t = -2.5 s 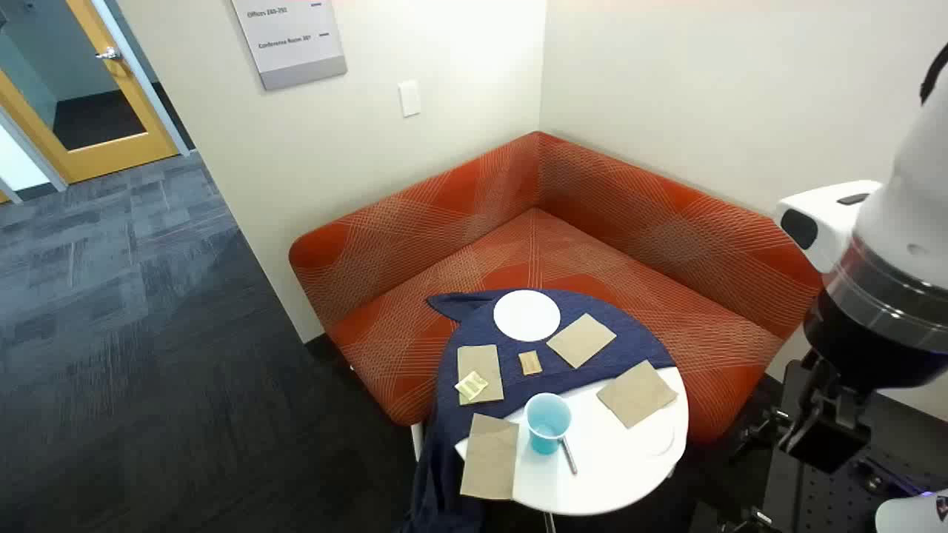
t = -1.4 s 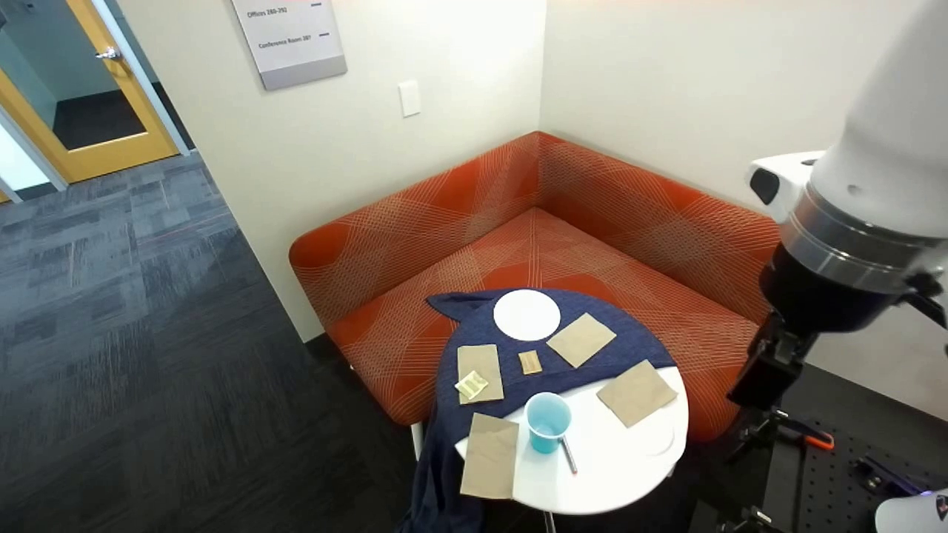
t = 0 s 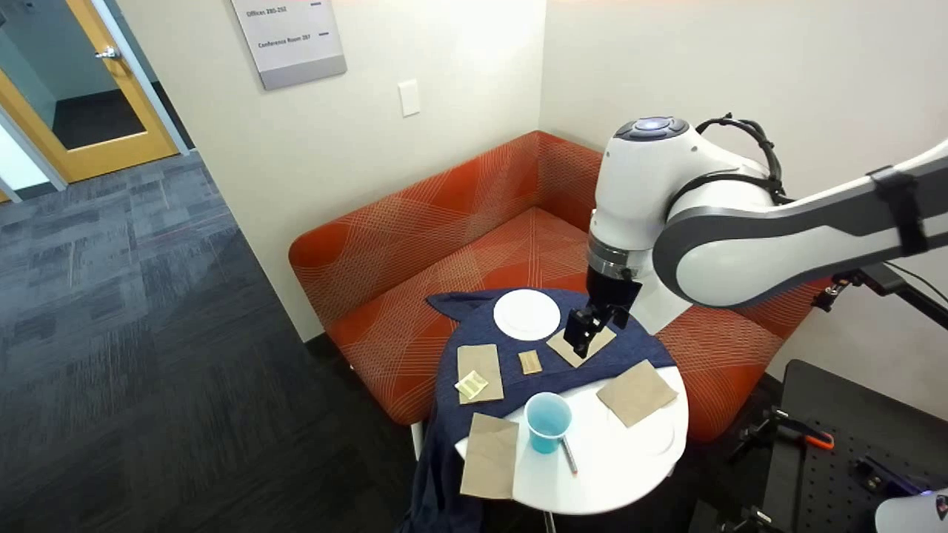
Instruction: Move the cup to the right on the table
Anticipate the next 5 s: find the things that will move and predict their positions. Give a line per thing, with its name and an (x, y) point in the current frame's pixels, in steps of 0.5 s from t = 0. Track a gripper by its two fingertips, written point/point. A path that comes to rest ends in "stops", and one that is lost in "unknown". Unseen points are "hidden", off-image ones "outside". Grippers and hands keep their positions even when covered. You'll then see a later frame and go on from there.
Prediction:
gripper: (616, 326)/(580, 353) (599, 350)/(566, 375) (605, 367)/(572, 392) (605, 378)/(573, 403) (602, 377)/(571, 403) (592, 375)/(561, 399) (588, 384)/(559, 409) (582, 394)/(555, 420) (576, 396)/(550, 421) (570, 405)/(558, 417) (564, 414)/(563, 416)

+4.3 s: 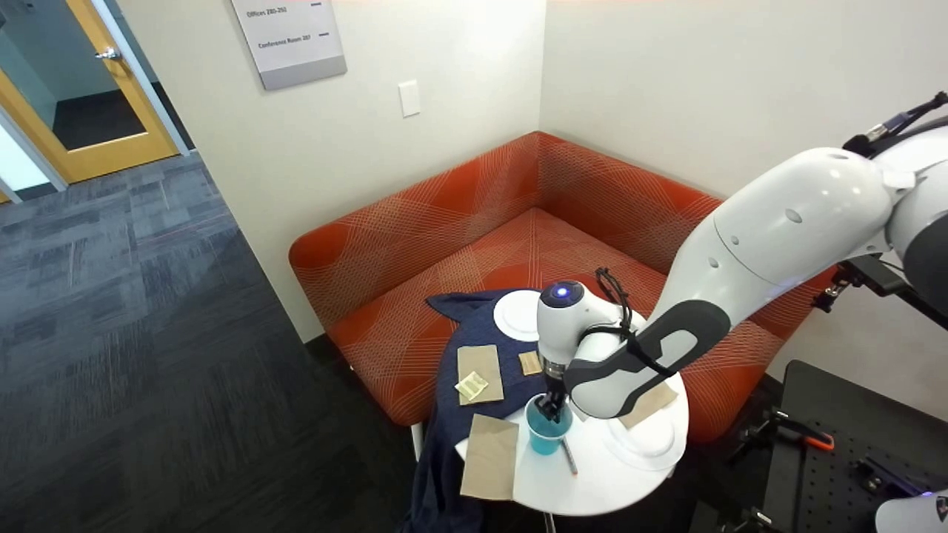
blue plastic cup: (548, 423) (552, 422) (550, 420) (551, 381) (568, 340) (586, 310) (592, 299) (593, 297) (606, 304) (618, 311) (626, 316)
gripper: (572, 402)/(555, 418) (565, 414)/(563, 416) (562, 412)/(560, 413) (560, 377)/(558, 379) (579, 330)/(577, 332) (604, 306)/(602, 306) (608, 294)/(606, 294) (608, 297)/(606, 298) (622, 307)/(620, 307) (637, 314)/(635, 314) (645, 321)/(643, 320)

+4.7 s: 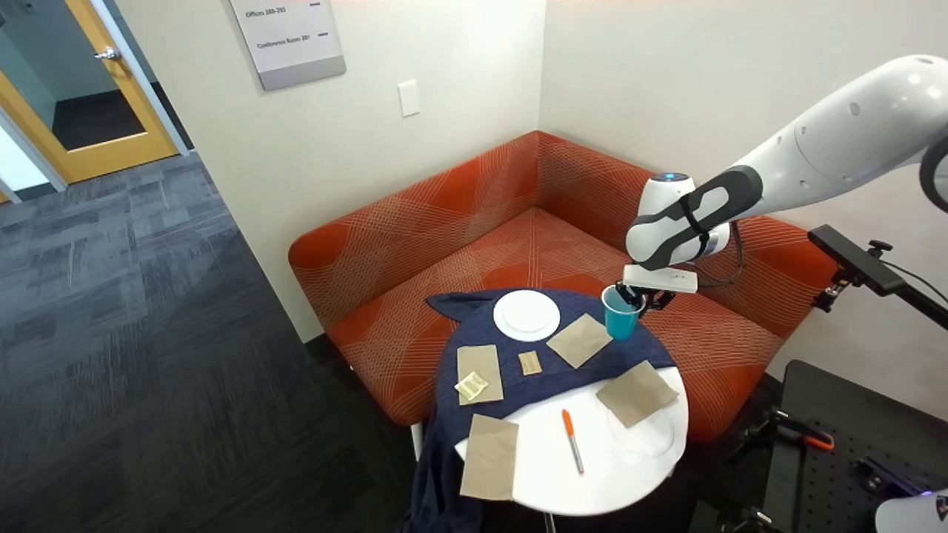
blue plastic cup: (622, 312) (628, 318) (634, 324) (640, 330) stops
gripper: (640, 316)/(637, 315) (649, 323)/(647, 323) (653, 327)/(651, 327) (660, 329)/(644, 326) (669, 326)/(633, 319) (687, 326)/(648, 320) (703, 316)/(661, 313) (698, 300)/(657, 304) (680, 296)/(643, 310) (660, 309)/(633, 335) (658, 311)/(636, 341)

